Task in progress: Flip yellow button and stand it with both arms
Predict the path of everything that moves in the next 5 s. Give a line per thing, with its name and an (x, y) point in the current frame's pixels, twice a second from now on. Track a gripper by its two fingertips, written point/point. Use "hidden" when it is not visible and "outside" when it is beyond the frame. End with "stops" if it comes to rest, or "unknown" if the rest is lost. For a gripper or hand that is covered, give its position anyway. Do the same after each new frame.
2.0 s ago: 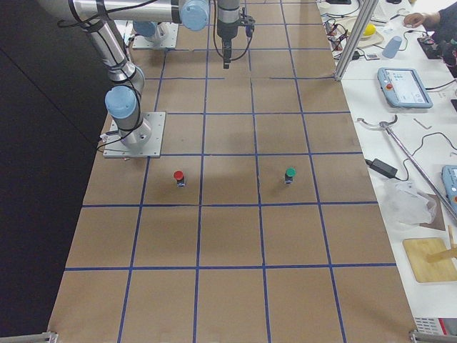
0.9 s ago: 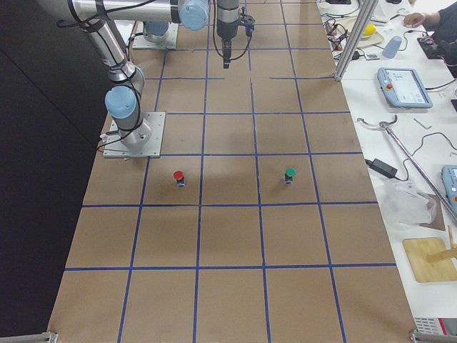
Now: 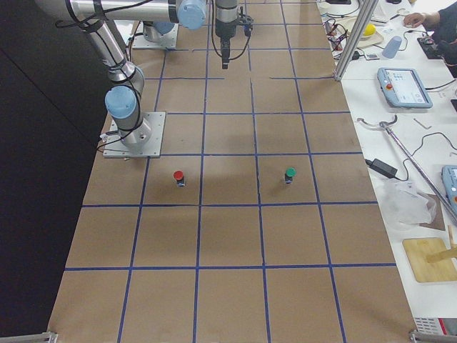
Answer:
robot gripper: (225, 69)/(225, 65) (225, 69)/(225, 65) (224, 69)/(224, 65) (225, 70)/(225, 65) (225, 71)/(225, 66) (226, 73)/(226, 68) (227, 75)/(227, 70) (226, 73)/(226, 69) (225, 71)/(223, 67) (224, 69)/(220, 64) (223, 66)/(217, 61)

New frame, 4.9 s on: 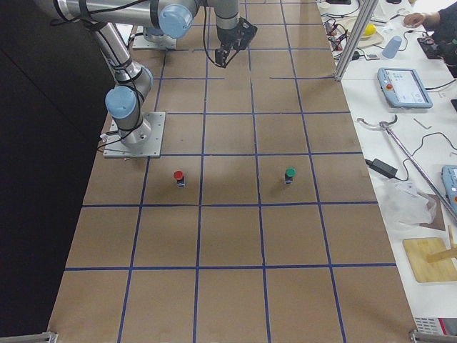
yellow push button: hidden hidden hidden hidden hidden hidden hidden hidden hidden (235, 75) (238, 110)
robot gripper: (224, 67)/(217, 62) (222, 57)/(213, 49) (221, 48)/(209, 39) (220, 45)/(209, 37) (220, 42)/(209, 35) (220, 40)/(209, 34) (219, 38)/(210, 34) (218, 37)/(211, 34) (222, 47)/(217, 44) (233, 71)/(229, 67) (243, 114)/(240, 109)

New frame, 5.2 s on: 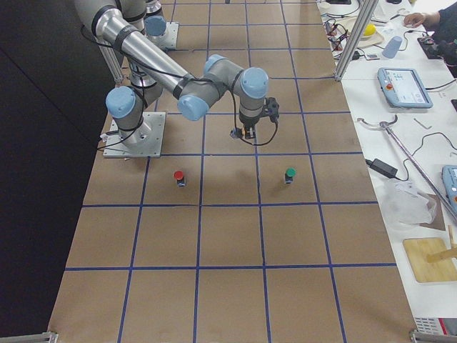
yellow push button: (240, 133) (242, 145) (244, 158) (245, 169) (242, 171) (239, 173) stops
robot gripper: (248, 137)/(245, 132) (249, 147)/(246, 143) (251, 157)/(248, 153) (252, 166)/(249, 162) (247, 168)/(244, 164) (245, 171)/(241, 166) (247, 174)/(239, 166) (243, 169)/(238, 161) (242, 130)/(240, 124) (240, 96)/(240, 90) (234, 74)/(234, 69)

